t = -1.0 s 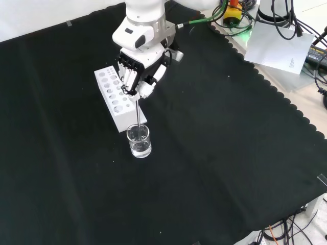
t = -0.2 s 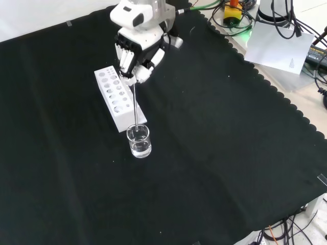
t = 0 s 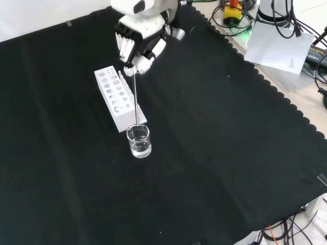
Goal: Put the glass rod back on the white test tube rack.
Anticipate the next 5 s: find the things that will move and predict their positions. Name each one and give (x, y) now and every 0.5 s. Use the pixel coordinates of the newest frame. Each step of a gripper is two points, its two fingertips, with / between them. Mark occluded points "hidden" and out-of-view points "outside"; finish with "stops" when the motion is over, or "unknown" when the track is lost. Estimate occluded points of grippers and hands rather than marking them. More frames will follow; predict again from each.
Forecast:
glass rod: (136, 98) (135, 75) (127, 61) (125, 58) (124, 60) (122, 65) (120, 69) (120, 73) (121, 80) (122, 87) (123, 89)
robot gripper: (131, 73)/(138, 71) (130, 45)/(138, 44) (121, 32)/(129, 32) (118, 29)/(126, 29) (117, 32)/(126, 33) (115, 38)/(123, 38) (112, 44)/(121, 44) (113, 49)/(121, 48) (114, 57)/(122, 56) (116, 65)/(124, 63) (117, 68)/(125, 66)

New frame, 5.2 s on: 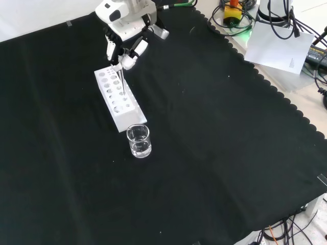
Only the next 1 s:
robot gripper: (118, 69)/(125, 67) (114, 70)/(127, 68) (110, 71)/(129, 69)

